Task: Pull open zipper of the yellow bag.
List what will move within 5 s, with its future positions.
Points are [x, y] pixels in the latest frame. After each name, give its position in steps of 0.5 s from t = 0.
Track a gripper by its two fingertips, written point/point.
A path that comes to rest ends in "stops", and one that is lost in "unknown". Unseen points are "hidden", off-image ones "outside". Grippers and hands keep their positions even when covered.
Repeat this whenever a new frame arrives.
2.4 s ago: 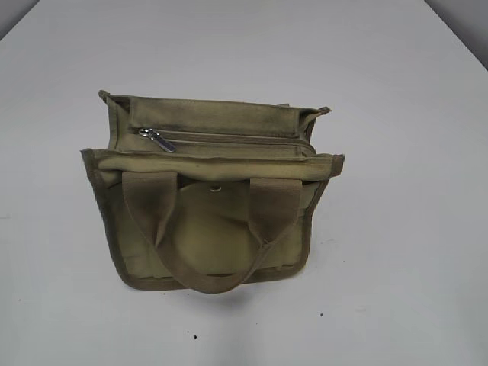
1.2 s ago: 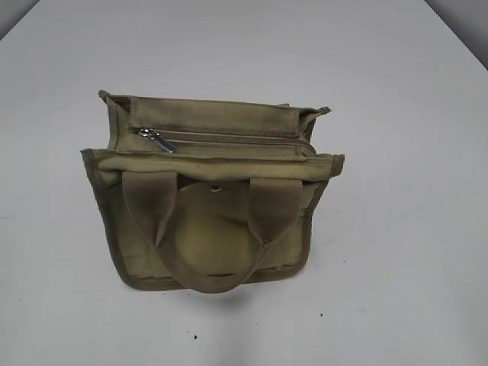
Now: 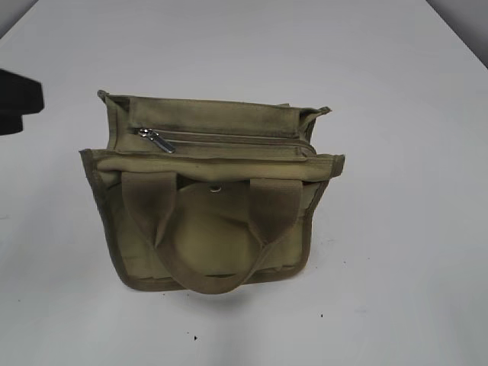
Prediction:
yellow canvas bag: [211, 191] [213, 191] [213, 191] [214, 191] [219, 193] [221, 189] [220, 185] [221, 184] [222, 184] [221, 181] [220, 179]
robot's left gripper: [26, 118]/[46, 99] [131, 126]/[152, 110] [146, 135]/[168, 121] [163, 130]/[171, 122] [181, 114]/[181, 114] [186, 98]/[186, 98] [186, 93]/[186, 93] [188, 93]/[188, 93] [188, 92]/[188, 91] [187, 85]/[187, 85] [188, 83]/[188, 82]
robot's right gripper: outside outside [424, 180]/[461, 139] [268, 160]/[291, 112] [176, 124]/[194, 86] [175, 139]/[188, 111] [174, 121]/[179, 113] [200, 144]/[200, 144] [197, 125]/[203, 116] [158, 127]/[178, 101] [174, 114]/[193, 94]

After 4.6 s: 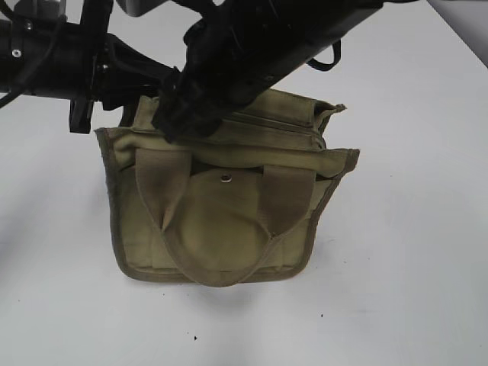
robot's left gripper: [186, 85]/[187, 85] [188, 82]/[188, 81] [188, 79]/[188, 79] [189, 83]/[189, 83] [188, 82]/[188, 82] [193, 82]/[193, 82] [192, 82]/[193, 82] [187, 85]/[187, 84] [190, 85]/[190, 85] [192, 80]/[192, 80] [193, 75]/[193, 75]
robot's right gripper: [161, 127]/[182, 102] [175, 112]/[192, 94] [182, 104]/[187, 99] [190, 111]/[191, 109] [182, 129]/[198, 109] [208, 116]/[219, 92] [171, 116]/[190, 88] [172, 116]/[182, 103] [198, 139]/[198, 138] [185, 145]/[200, 124] [180, 112]/[199, 95]

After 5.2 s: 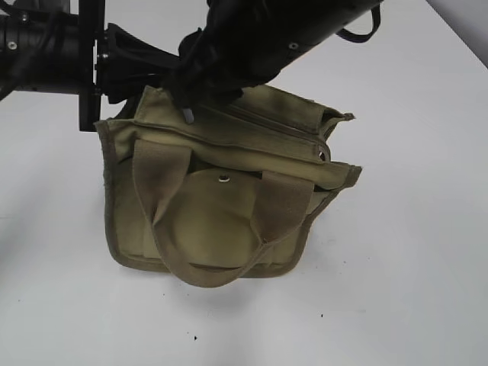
yellow canvas bag: [221, 177] [217, 176] [218, 178] [220, 181] [217, 185] [211, 190] [205, 189] stops
robot's left gripper: [194, 75]/[194, 75] [189, 77]/[189, 77] [191, 81]/[191, 81] [188, 88]/[188, 88] [185, 93]/[185, 93] [176, 106]/[185, 87] [74, 123]/[100, 115] outside outside stops
robot's right gripper: [178, 99]/[198, 82] [177, 116]/[189, 106] [193, 124]/[194, 123] [282, 129]/[282, 129] [364, 147]/[364, 147] [336, 156]/[370, 135] [463, 227]/outside outside stops

